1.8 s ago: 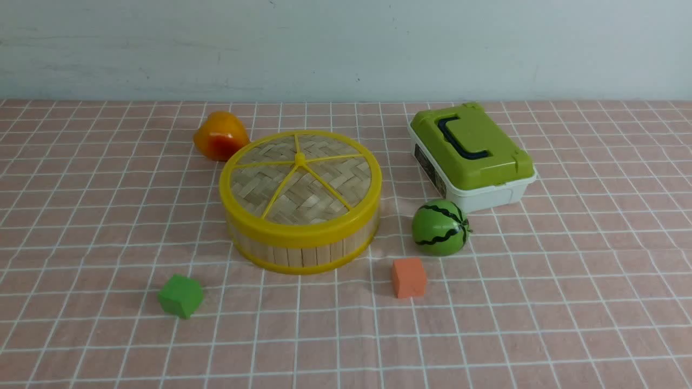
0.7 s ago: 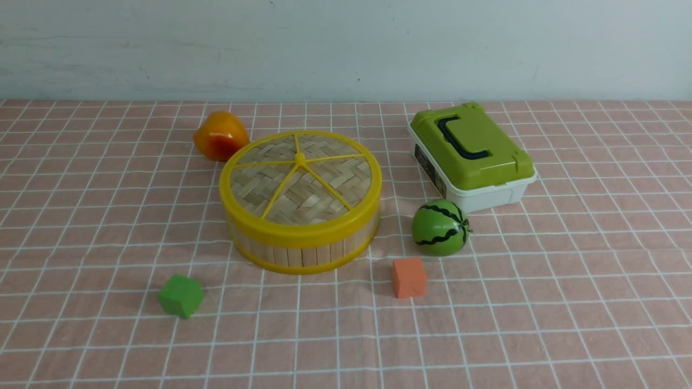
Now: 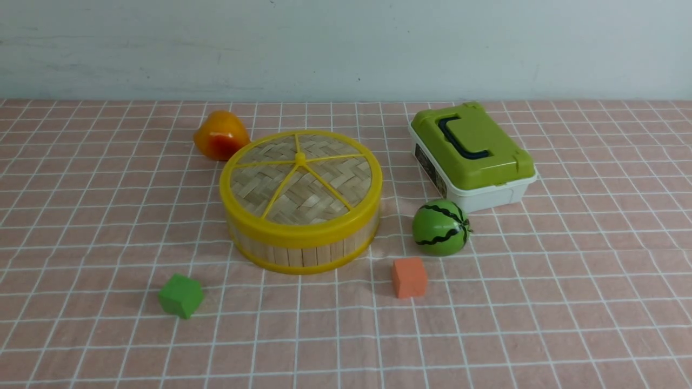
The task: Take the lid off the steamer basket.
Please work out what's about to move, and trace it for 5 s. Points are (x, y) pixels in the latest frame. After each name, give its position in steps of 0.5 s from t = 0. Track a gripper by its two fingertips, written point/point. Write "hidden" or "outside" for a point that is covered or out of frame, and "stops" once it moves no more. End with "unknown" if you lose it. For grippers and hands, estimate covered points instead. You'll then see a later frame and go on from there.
yellow-rimmed woven steamer lid: (302, 184) (302, 184) (302, 184) (302, 184) (302, 184) (302, 184) (302, 184) (302, 184) (303, 184) (289, 171) (215, 108)
robot's left gripper: outside outside outside outside (140, 199)/(140, 199) (264, 131)/(267, 131) (286, 144)/(313, 148) (293, 154)/(310, 156) (297, 155)/(315, 156) (304, 154)/(313, 154) (256, 47)/(267, 48)

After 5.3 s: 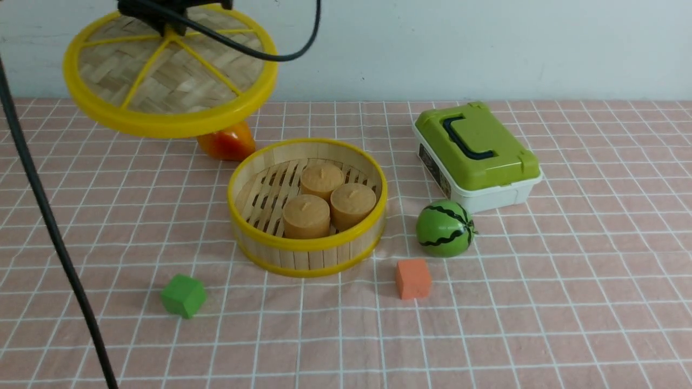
yellow-rimmed woven steamer lid: (171, 70) (143, 145) (150, 202) (151, 213) stops
robot's left gripper: (165, 23)/(176, 25) (120, 160)/(130, 160) (142, 181)/(152, 180) (125, 150)/(146, 148) outside outside (3, 286)/(3, 286) outside outside stops

